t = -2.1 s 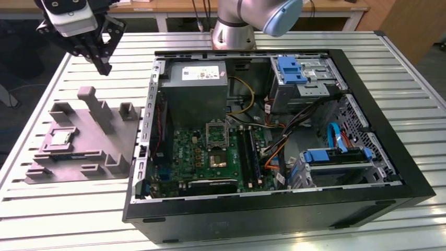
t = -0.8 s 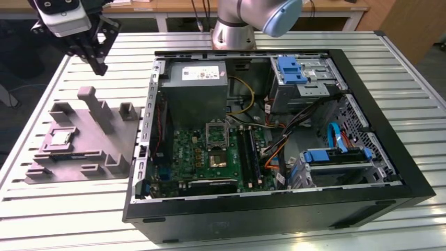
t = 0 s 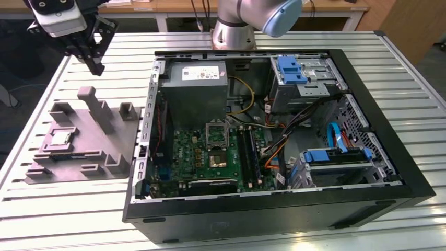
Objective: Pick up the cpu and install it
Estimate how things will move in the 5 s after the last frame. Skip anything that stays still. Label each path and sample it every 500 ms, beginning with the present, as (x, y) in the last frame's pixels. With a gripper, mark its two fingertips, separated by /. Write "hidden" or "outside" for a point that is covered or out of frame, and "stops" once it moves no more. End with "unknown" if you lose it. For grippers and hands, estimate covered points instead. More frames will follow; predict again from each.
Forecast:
gripper: (101, 76)/(101, 76) (98, 77)/(98, 77) (92, 77)/(92, 77) (81, 77)/(81, 77) (72, 78)/(71, 78) (63, 79)/(63, 79) (55, 79)/(55, 79) (46, 80)/(46, 80) (38, 80)/(37, 80) (31, 81)/(31, 81) (26, 81)/(26, 81)

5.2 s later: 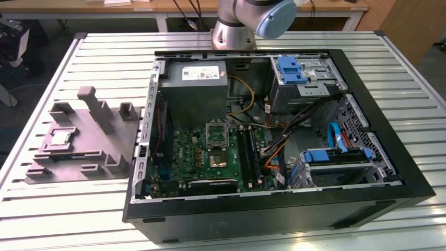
gripper: (26, 81)/(25, 81) (26, 81)/(25, 81) (25, 81)/(25, 81) (24, 81)/(24, 81) (22, 81)/(22, 81) (23, 81)/(23, 81) (23, 81)/(23, 81) (27, 81)/(20, 81) (32, 81)/(14, 81) (36, 80)/(8, 80) (38, 79)/(5, 80)

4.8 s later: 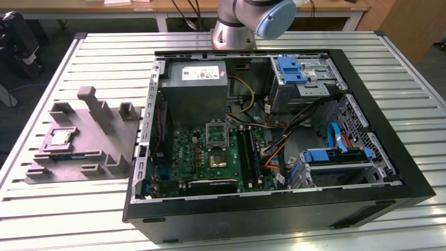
gripper: (38, 79)/(5, 80) (38, 79)/(5, 80) (39, 78)/(5, 80) (40, 79)/(6, 81) (42, 81)/(8, 84) (44, 84)/(10, 88) (45, 86)/(11, 89) (45, 86)/(11, 89) (43, 87)/(15, 90) (42, 90)/(16, 93) (44, 94)/(19, 96)

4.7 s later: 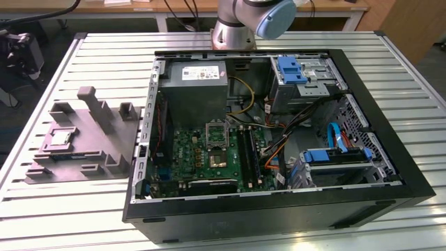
gripper: (43, 92)/(17, 94) (45, 95)/(20, 98) (47, 97)/(22, 100) (48, 98)/(23, 100) (48, 98)/(23, 100) (48, 98)/(23, 100) (49, 100)/(24, 102) (49, 103)/(25, 105) (50, 106)/(26, 108) stops

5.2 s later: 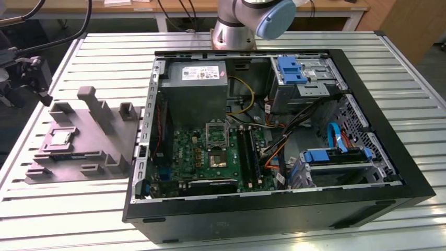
gripper: (52, 107)/(28, 110) (52, 107)/(28, 110) (52, 108)/(29, 111) (53, 109)/(30, 112) (54, 110)/(30, 112) (54, 110)/(30, 113) (54, 110)/(30, 113) (54, 111)/(31, 114) (56, 115)/(33, 117) (58, 119)/(35, 121) (60, 122)/(38, 124)

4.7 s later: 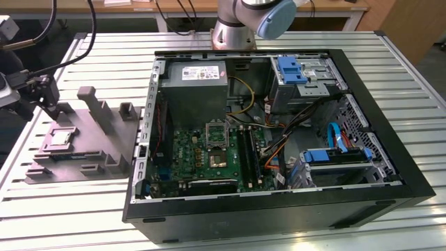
gripper: (59, 120)/(36, 123) (61, 123)/(39, 125) (65, 126)/(40, 128) (67, 128)/(42, 131) (68, 130)/(44, 133) (70, 132)/(45, 134) (70, 132)/(46, 135) (71, 134)/(47, 136) (73, 136)/(49, 138) (74, 138)/(51, 140) (75, 140)/(52, 142)

